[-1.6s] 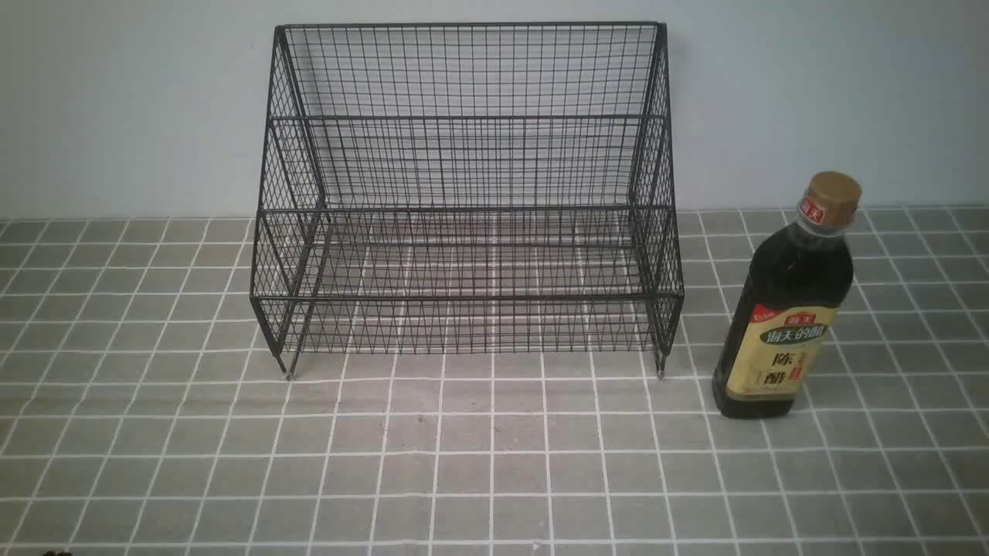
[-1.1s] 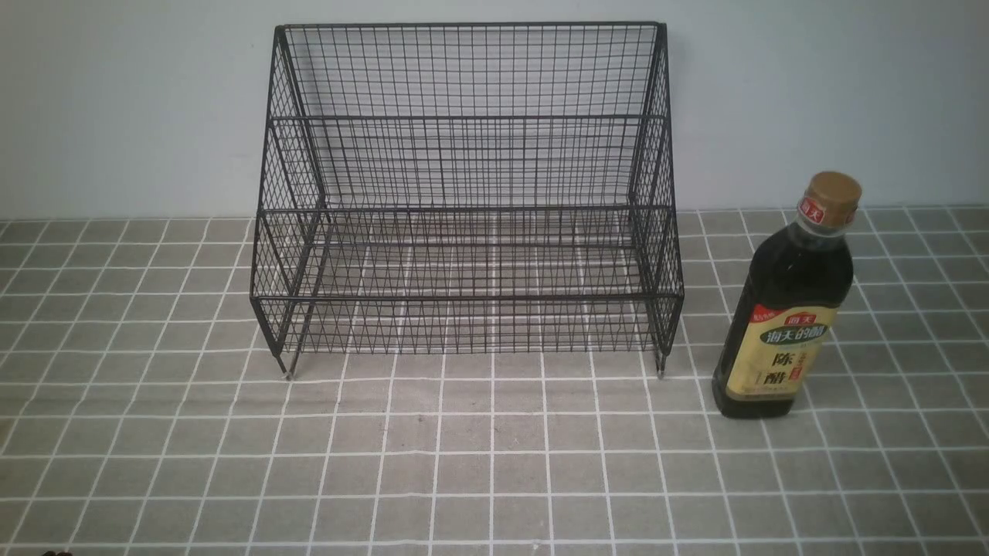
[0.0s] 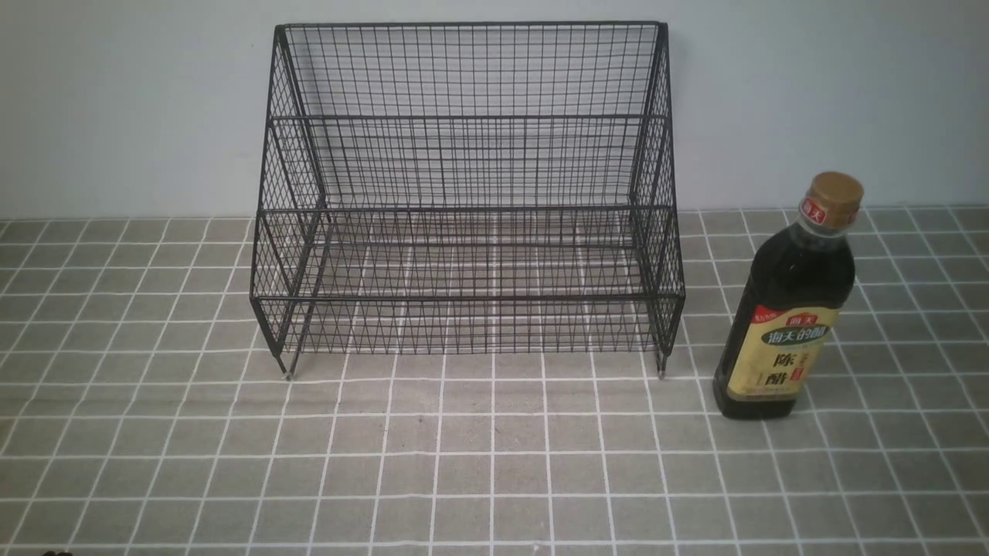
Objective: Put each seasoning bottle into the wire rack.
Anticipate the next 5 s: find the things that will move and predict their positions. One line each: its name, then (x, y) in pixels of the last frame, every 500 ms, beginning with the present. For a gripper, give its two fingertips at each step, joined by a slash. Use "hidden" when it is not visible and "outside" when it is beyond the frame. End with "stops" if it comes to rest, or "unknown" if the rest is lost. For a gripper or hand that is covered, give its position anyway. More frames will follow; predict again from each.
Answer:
dark vinegar bottle with yellow label: (790, 301) (790, 301) (790, 301) (790, 301) (794, 300) (767, 100) (693, 44) (614, 91) (587, 153) stops
robot's right gripper: outside outside (840, 179)/(937, 156) (785, 192)/(873, 167) (785, 217)/(826, 204) outside outside outside (558, 61)/(592, 51) (565, 5)/outside outside

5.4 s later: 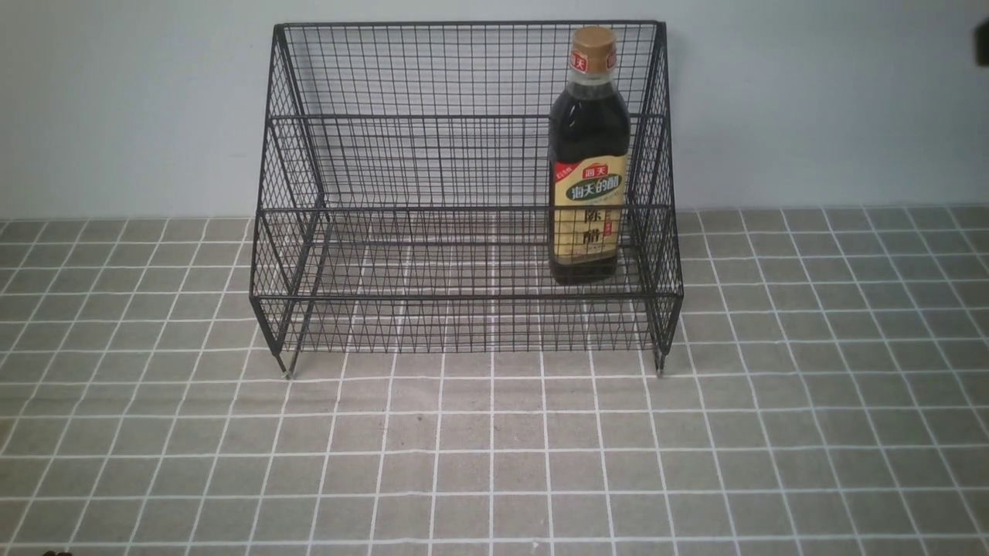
robot's right gripper: (987, 50)/(987, 49) outside outside outside outside outside outside outside outside stops

